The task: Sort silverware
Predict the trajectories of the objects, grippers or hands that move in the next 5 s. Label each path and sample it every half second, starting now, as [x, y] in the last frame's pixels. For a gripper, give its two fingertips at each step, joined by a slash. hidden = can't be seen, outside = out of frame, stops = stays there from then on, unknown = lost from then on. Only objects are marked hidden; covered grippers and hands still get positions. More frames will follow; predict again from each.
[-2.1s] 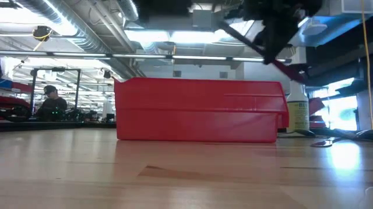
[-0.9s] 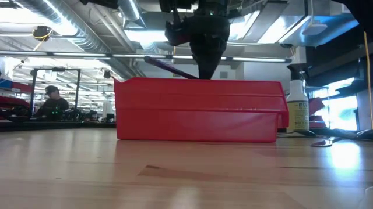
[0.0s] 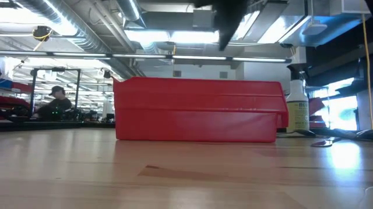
metal table knife: [326, 143] [326, 143] [326, 143] [326, 143] [326, 143] [326, 143] [326, 143] [326, 143] [330, 144] [338, 145] [338, 147]
left gripper: outside outside outside [241, 6]/[237, 11] [240, 13]/[231, 27] [240, 10]/[233, 24] stops
right gripper: [221, 51]/[223, 47] [269, 51]/[273, 48] [314, 95]/[320, 94] [321, 129]/[326, 127] [325, 136]/[329, 133] [325, 137]/[329, 134] [323, 136]/[327, 134] [322, 139]/[327, 139] [325, 141]/[330, 141] [332, 140]/[336, 139] [333, 147]/[338, 148]

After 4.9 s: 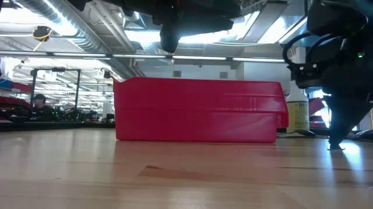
metal table knife: [336, 146] [343, 149] [330, 159] [295, 163] [281, 164] [281, 164] [281, 164] [281, 164] [282, 164] [268, 160] [255, 156]
left gripper: [241, 10]/[233, 24] [240, 12]/[231, 26] [240, 13]/[229, 24] outside outside [304, 25]/[300, 31] [307, 67]/[302, 72] [278, 118]/[274, 118] [249, 168]/[246, 165] [228, 163]/[225, 160] [207, 158]/[203, 156]
right gripper: [332, 146]/[336, 147] [340, 150]/[346, 152] [325, 153]/[332, 156] [242, 100]/[248, 103] [220, 73]/[226, 76] [340, 93]/[370, 92] [338, 93]/[372, 87] [335, 102]/[371, 96] [333, 111]/[369, 106] [327, 106]/[362, 104] [322, 102]/[354, 102]

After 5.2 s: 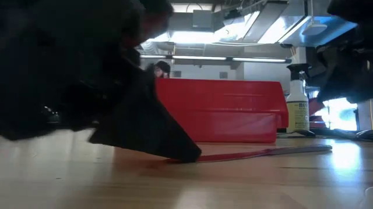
metal table knife: [249, 154] [222, 160] [205, 166] [202, 167] [202, 167] [202, 167] [202, 167] [202, 167] [200, 153] [194, 122] [172, 73]
left gripper: [198, 156]/[195, 154] [164, 164]/[161, 160] [136, 170]/[134, 164] [133, 171]/[131, 165] [133, 171]/[131, 165] [133, 171]/[131, 165] [133, 171]/[131, 165] [133, 170]/[131, 164] [133, 169]/[131, 163] outside outside
right gripper: [319, 100]/[351, 101] [283, 114]/[315, 119] [264, 149]/[298, 158] [265, 151]/[307, 155] [272, 146]/[328, 158] [272, 151]/[318, 158] [281, 151]/[312, 157] [287, 151]/[306, 157] [288, 143]/[304, 148] [290, 124]/[301, 127] [270, 79]/[278, 83]

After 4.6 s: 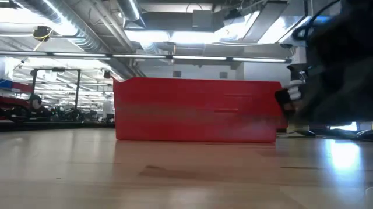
metal table knife: [192, 116] [167, 62] [147, 25] [152, 35] [177, 36] [201, 53] [201, 69] [200, 85] hidden hidden hidden
right gripper: [291, 121]/[301, 123] [265, 69]/[273, 73] [236, 28]/[241, 33] [209, 24]/[212, 29] [213, 26]/[216, 30] [223, 44]/[224, 46] [221, 59]/[223, 61] [220, 74]/[222, 76] [242, 62]/[245, 64] [267, 57]/[272, 59] [285, 84]/[292, 86]

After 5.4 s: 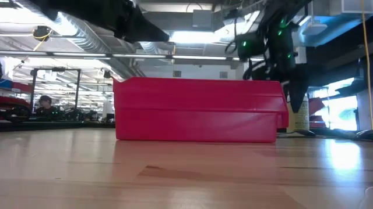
metal spoon: [293, 133] [293, 133] [293, 133] [294, 133] [308, 124] [304, 96] [265, 64] [237, 55] [223, 52] [210, 50] [202, 49]
left gripper: [168, 39]/[167, 37] [162, 61]/[161, 59] [157, 70]/[157, 68] [157, 71]/[156, 69] [157, 71]/[156, 69] [158, 69]/[157, 67] [168, 47]/[166, 45] [180, 21]/[179, 17] [179, 31]/[181, 23] [178, 42]/[183, 30] [178, 47]/[185, 33]
right gripper: [290, 109]/[295, 112] [289, 122]/[296, 124] [293, 132]/[301, 133] [291, 134]/[298, 135] [307, 127]/[312, 127] [307, 100]/[311, 101] [271, 69]/[275, 70] [241, 60]/[244, 61] [228, 59]/[230, 60] [215, 58]/[217, 58] [207, 57]/[209, 58]

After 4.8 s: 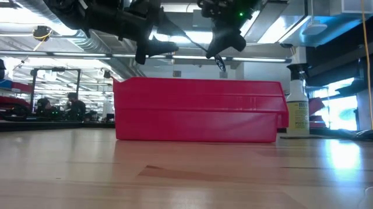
metal spoon: [202, 49] [202, 49] [202, 49] [202, 49] [201, 49] [201, 50] [203, 50] [205, 50] [204, 62] [203, 72] hidden
left gripper: [178, 48]/[185, 34] [178, 46]/[185, 33] [179, 44]/[184, 32] [180, 43]/[184, 32] [179, 42]/[183, 34] [180, 39]/[183, 34] [182, 36]/[183, 34] [183, 36]/[183, 33] [183, 46]/[184, 44] [188, 66]/[186, 60] [194, 80]/[187, 70]
right gripper: [207, 57]/[209, 57] [206, 57]/[209, 58] [206, 57]/[208, 58] [206, 57]/[208, 58] [205, 57]/[207, 58] [205, 57]/[207, 58] [205, 57]/[215, 55] [203, 57]/[233, 49] [200, 52]/[233, 40] [195, 40]/[219, 32] [192, 33]/[212, 31]

